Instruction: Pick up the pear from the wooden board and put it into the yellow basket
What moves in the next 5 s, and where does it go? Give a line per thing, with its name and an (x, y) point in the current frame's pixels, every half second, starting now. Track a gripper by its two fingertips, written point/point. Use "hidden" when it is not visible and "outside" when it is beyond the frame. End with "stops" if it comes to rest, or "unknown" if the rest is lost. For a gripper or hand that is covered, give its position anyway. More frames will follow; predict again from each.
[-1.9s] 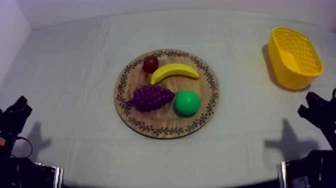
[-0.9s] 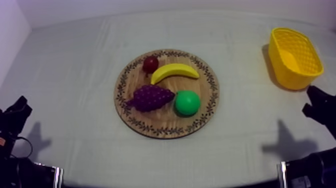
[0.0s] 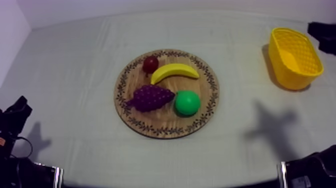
robot's right gripper: (308, 27)/(309, 26) (257, 26)/(259, 25) (227, 65)/(231, 60) (217, 88)/(221, 80) (213, 105)/(220, 86) (203, 106)/(213, 82) (192, 107)/(203, 83) (188, 111)/(198, 87) (183, 115)/(194, 92) (181, 115)/(191, 95) (182, 114)/(191, 95)

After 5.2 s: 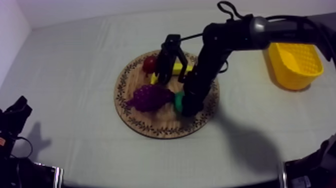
green toy pear: (187, 102) (222, 60) (258, 18) (303, 23) (313, 44) (300, 50) (290, 58) (288, 56) (292, 62) (296, 65) (292, 61)
robot's right gripper: (183, 112)/(192, 94) (191, 82)/(203, 65) (237, 24)/(255, 15) (299, 25)/(317, 26) (298, 44)/(316, 46) (284, 50)/(302, 50) (280, 50)/(303, 51) (294, 42)/(298, 43) (310, 37)/(310, 38) (309, 76)/(309, 76) (305, 95)/(306, 95)

